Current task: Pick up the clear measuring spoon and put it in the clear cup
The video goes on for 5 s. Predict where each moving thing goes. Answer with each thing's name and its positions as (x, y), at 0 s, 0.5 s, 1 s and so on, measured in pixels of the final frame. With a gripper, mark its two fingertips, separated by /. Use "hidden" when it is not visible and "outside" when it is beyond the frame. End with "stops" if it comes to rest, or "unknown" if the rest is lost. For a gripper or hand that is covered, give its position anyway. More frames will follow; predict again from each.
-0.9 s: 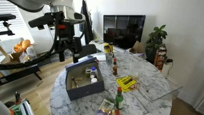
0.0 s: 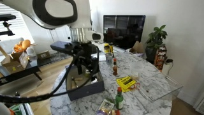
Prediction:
clear measuring spoon: hidden hidden hidden hidden hidden hidden hidden hidden hidden (116, 90) (109, 64)
gripper: (93, 80)/(81, 74) outside/(77, 102) outside/(79, 102) (94, 111)/(89, 97) (96, 114)/(93, 103) outside/(97, 109) outside/(99, 113) outside (108, 114)/(107, 113) (117, 89)/(116, 89) (103, 63)/(103, 63)

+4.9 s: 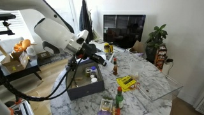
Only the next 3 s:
clear measuring spoon: (109, 65) (108, 63) (106, 62) hidden hidden hidden (138, 54)
gripper: (107, 66)/(107, 66) (100, 66)/(99, 65) (101, 65)/(101, 65) (112, 61)/(111, 61) (123, 52)/(123, 52) (130, 54)/(129, 54) (135, 55)/(134, 55)

